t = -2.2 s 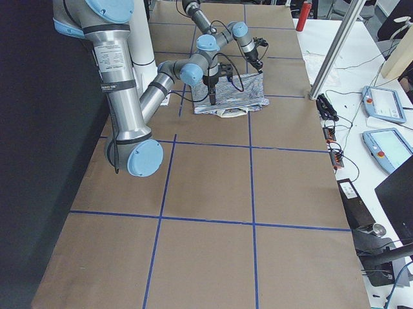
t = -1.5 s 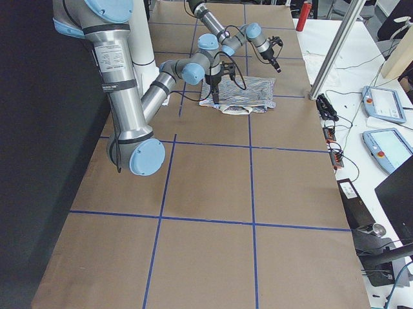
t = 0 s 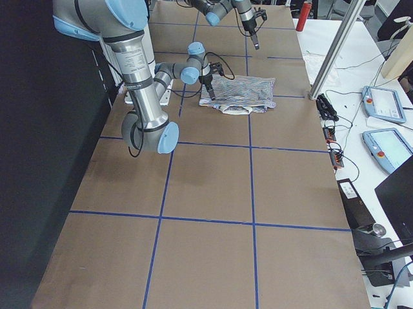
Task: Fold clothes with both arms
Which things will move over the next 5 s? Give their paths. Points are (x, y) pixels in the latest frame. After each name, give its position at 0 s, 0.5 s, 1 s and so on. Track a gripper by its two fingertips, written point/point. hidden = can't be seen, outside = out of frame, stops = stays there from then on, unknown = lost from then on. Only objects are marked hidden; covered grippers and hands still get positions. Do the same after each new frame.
robot's right gripper: (209, 91)/(213, 100) (209, 96)/(212, 102) (206, 97)/(208, 101) (206, 99)/(207, 101) (207, 101)/(207, 101) (204, 105)/(204, 105) (202, 107)/(202, 110) (226, 95)/(227, 106) (243, 94)/(244, 104) (243, 98)/(243, 104) (242, 100)/(242, 102)

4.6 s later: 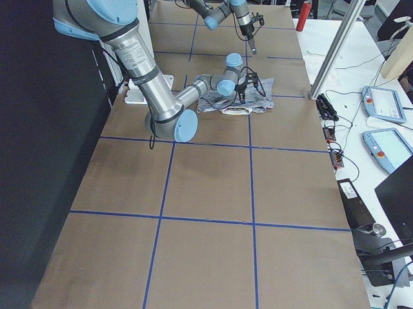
robot's left gripper: (253, 49)/(255, 55) (253, 49)/(254, 55) (253, 48)/(255, 55) (253, 48)/(255, 55) (254, 49)/(255, 55) (254, 48)/(255, 54) (253, 45)/(254, 51) (251, 38)/(251, 42) stops
robot's right gripper: (243, 99)/(243, 103) (242, 101)/(242, 102) (243, 104)/(243, 104) (243, 109)/(243, 109) (243, 110)/(243, 110) (246, 108)/(247, 113) (253, 99)/(255, 111) (259, 100)/(263, 111) (260, 103)/(265, 113) (265, 108)/(271, 118) (273, 120)/(280, 129)

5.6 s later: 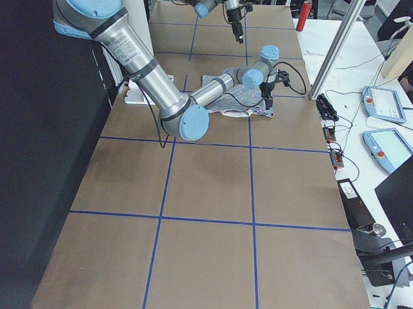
robot's left gripper: (239, 42)/(242, 44) (220, 57)/(227, 62) (206, 70)/(213, 76) (203, 73)/(209, 79) (203, 74)/(209, 79) (203, 75)/(208, 79) (203, 75)/(208, 79) (205, 78)/(206, 78) (205, 77)/(205, 77) (203, 73)/(204, 73) (200, 74)/(201, 75)
robot's right gripper: (264, 98)/(268, 110) (233, 91)/(233, 103) (226, 89)/(225, 102) stops

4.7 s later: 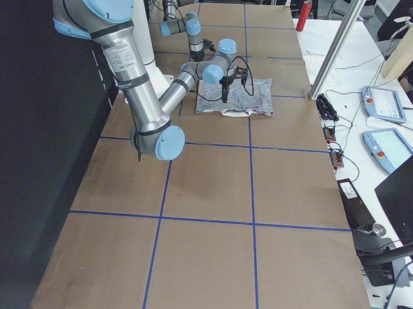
robot's right gripper: (226, 90)/(225, 102) (226, 90)/(224, 102) (226, 90)/(225, 102) (226, 90)/(225, 102) (226, 90)/(225, 102) (226, 90)/(225, 102) (226, 90)/(225, 102) (226, 90)/(225, 102) (226, 90)/(225, 102) (221, 87)/(215, 99) (211, 91)/(201, 100)

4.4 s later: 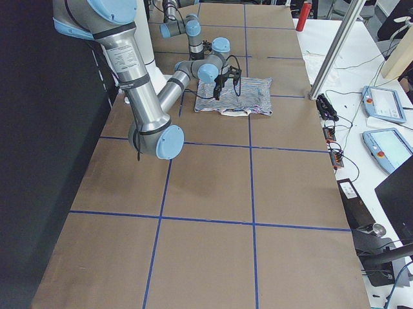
robot's right gripper: (223, 88)/(218, 100) (212, 90)/(203, 99) (208, 94)/(196, 100) (207, 97)/(195, 104) (207, 100)/(195, 106) (207, 101)/(196, 107) (205, 103)/(198, 107) (205, 103)/(198, 106) (203, 104)/(202, 105) (204, 103)/(203, 104) (201, 97)/(201, 98)

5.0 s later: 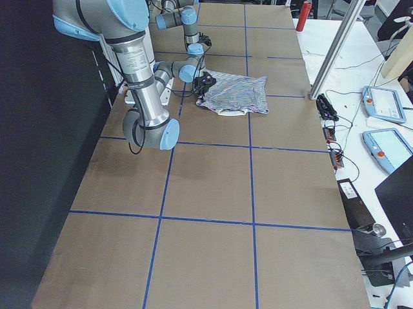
robot's left gripper: (195, 72)/(195, 72) (187, 65)/(187, 65) (186, 65)/(186, 65) (196, 65)/(196, 65) (202, 63)/(202, 63) (219, 65)/(219, 65) (252, 60)/(257, 61) (250, 54)/(258, 57) (249, 37)/(254, 40) (252, 12)/(252, 18) outside/(242, 0)
robot's right gripper: (201, 97)/(201, 97) (191, 90)/(190, 91) (192, 90)/(191, 91) (205, 90)/(205, 90) (213, 88)/(212, 89) (226, 88)/(225, 89) (260, 92)/(256, 97) (271, 88)/(263, 98) (274, 93)/(270, 105) (275, 134)/(278, 149) (248, 189)/(254, 210)

